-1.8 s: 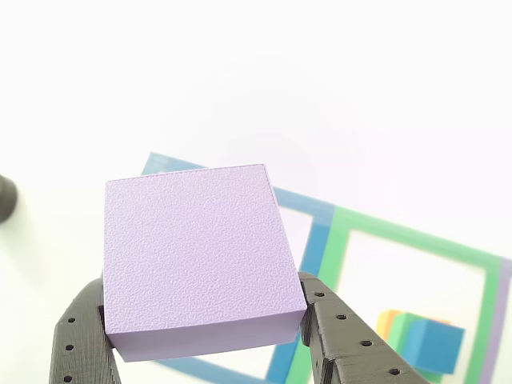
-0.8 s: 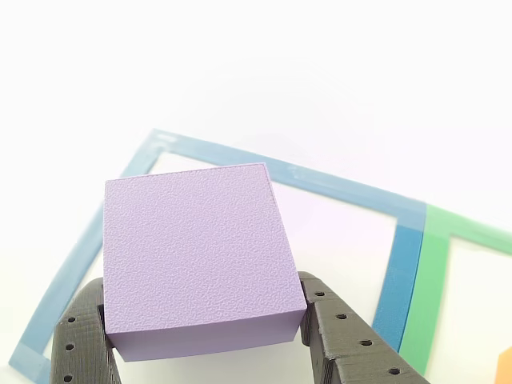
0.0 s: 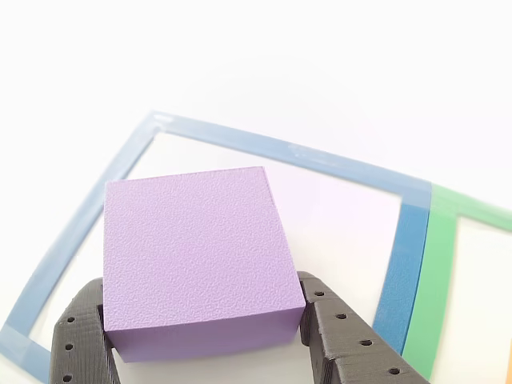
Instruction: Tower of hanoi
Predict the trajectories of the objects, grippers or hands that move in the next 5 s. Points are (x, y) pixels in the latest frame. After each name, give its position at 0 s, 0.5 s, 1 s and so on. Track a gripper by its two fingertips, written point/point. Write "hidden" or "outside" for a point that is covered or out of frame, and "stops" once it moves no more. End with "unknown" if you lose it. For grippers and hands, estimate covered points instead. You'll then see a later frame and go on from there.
large purple block: (200, 265) (199, 276) (238, 331) (220, 234) (144, 174) (84, 206) (31, 257) (5, 307) (2, 338) (4, 335) (8, 320)
small blue cube: hidden hidden hidden (426, 268) (316, 187) (253, 199) (208, 239) (173, 274) (170, 296) (196, 301) (224, 294)
green block: hidden hidden hidden (410, 274) (312, 196) (254, 210) (213, 251) (184, 293) (183, 322) (206, 329) (230, 325)
black robot gripper: (100, 281)/(299, 275) (77, 285)/(294, 275) (87, 283)/(294, 275) (192, 278)/(294, 275) (229, 277)/(294, 275) (167, 282)/(294, 275) (87, 287)/(294, 275) (54, 289)/(294, 275) (54, 289)/(294, 275) (75, 285)/(294, 275) (112, 280)/(294, 275)

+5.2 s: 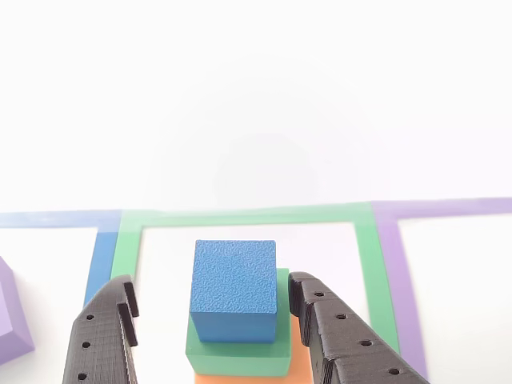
large purple block: (9, 315) (9, 302) (11, 300) (48, 280) (109, 247) (205, 193) (246, 205) (244, 282) (240, 334) (240, 317) (248, 303)
small blue cube: (234, 291) (244, 276) (247, 279) stops
green block: (238, 322) (248, 311) (255, 313) (278, 300) (313, 277) (365, 240) (420, 275) (488, 358) hidden hidden hidden
black robot gripper: (126, 278)/(294, 275) (178, 276)/(294, 275) (194, 276)/(296, 275) (201, 276)/(296, 275) stops

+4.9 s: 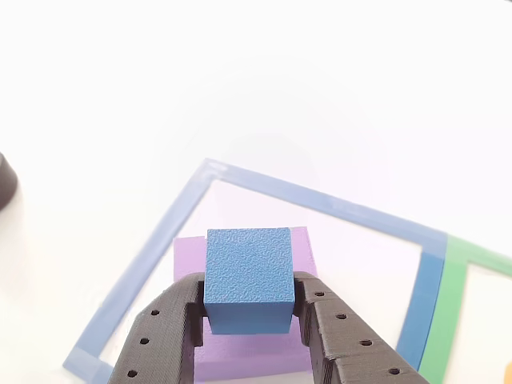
large purple block: (247, 306) (251, 294) (251, 293) (225, 324) (169, 269) (120, 183) (96, 169) hidden hidden hidden hidden
small blue cube: (249, 281) (249, 281) (248, 287) (218, 332) (162, 278) (113, 189) (89, 173) hidden hidden hidden hidden
green block: hidden hidden hidden (508, 379) (413, 322) (301, 202) (242, 175) (183, 219) (125, 262) (158, 265) (191, 269)
black robot gripper: (201, 276)/(296, 275) (201, 276)/(296, 275) (155, 277)/(295, 275) (118, 279)/(295, 275) (193, 277)/(294, 275) (239, 278)/(294, 275) (214, 279)/(294, 275) (133, 284)/(294, 275) (53, 289)/(294, 275) stops

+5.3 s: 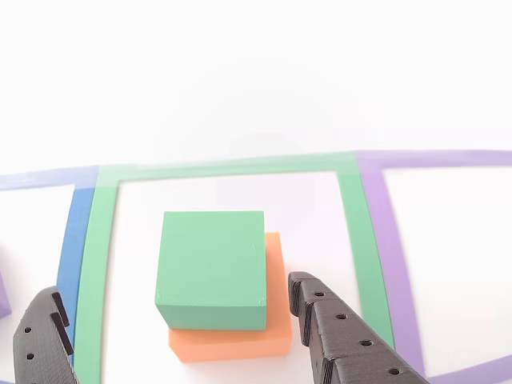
large purple block: (2, 298) (2, 310) (2, 315) (4, 311) (8, 299) (21, 254) (38, 201) hidden hidden hidden hidden
small blue cube: hidden hidden hidden hidden hidden (12, 265) (28, 207) hidden hidden hidden hidden
green block: (211, 270) (212, 281) (221, 284) (233, 279) stops
black robot gripper: (53, 289)/(294, 275) (81, 284)/(294, 275) (128, 279)/(295, 275) (170, 276)/(295, 275) stops

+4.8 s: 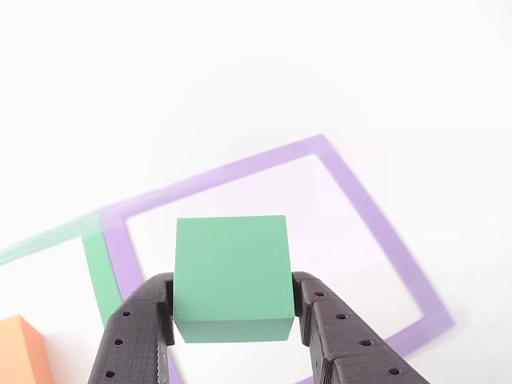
large purple block: hidden hidden hidden hidden hidden hidden hidden (114, 154) (134, 167) (168, 188) (198, 216)
small blue cube: hidden hidden hidden hidden hidden hidden hidden (106, 161) (127, 173) (162, 193) (192, 219)
green block: (233, 279) (233, 279) (233, 279) (233, 279) (228, 286) (233, 334) (290, 309) (381, 229) hidden hidden hidden
black robot gripper: (170, 276)/(295, 275) (170, 276)/(295, 275) (170, 276)/(295, 275) (170, 276)/(295, 275) (132, 278)/(295, 275) (126, 278)/(294, 275) (165, 278)/(294, 275) (227, 279)/(294, 275) (207, 281)/(294, 275) (134, 283)/(294, 275) (70, 286)/(294, 275)

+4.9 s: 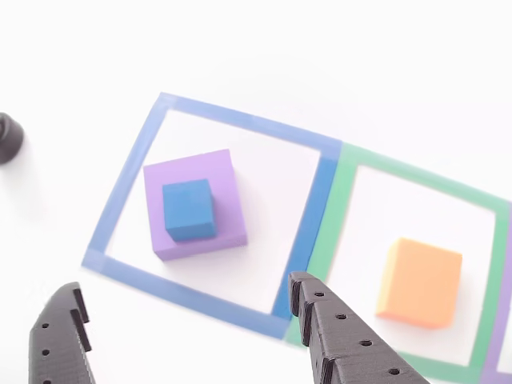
large purple block: (195, 205) (210, 260) (214, 291) (224, 321) (229, 331) (230, 320) (235, 309) (246, 301) (257, 299) (254, 307) (242, 323)
small blue cube: (190, 210) (203, 255) (206, 282) (216, 317) (221, 328) (222, 315) (229, 302) (239, 293) (247, 290) (250, 296) (250, 296)
black robot gripper: (75, 285)/(294, 275) (49, 290)/(294, 275) (41, 292)/(294, 275) (41, 292)/(294, 275) (41, 292)/(294, 275) (50, 290)/(294, 275) (65, 286)/(294, 275) (120, 280)/(295, 275) (184, 275)/(295, 275) (202, 276)/(296, 275) (202, 276)/(296, 275)

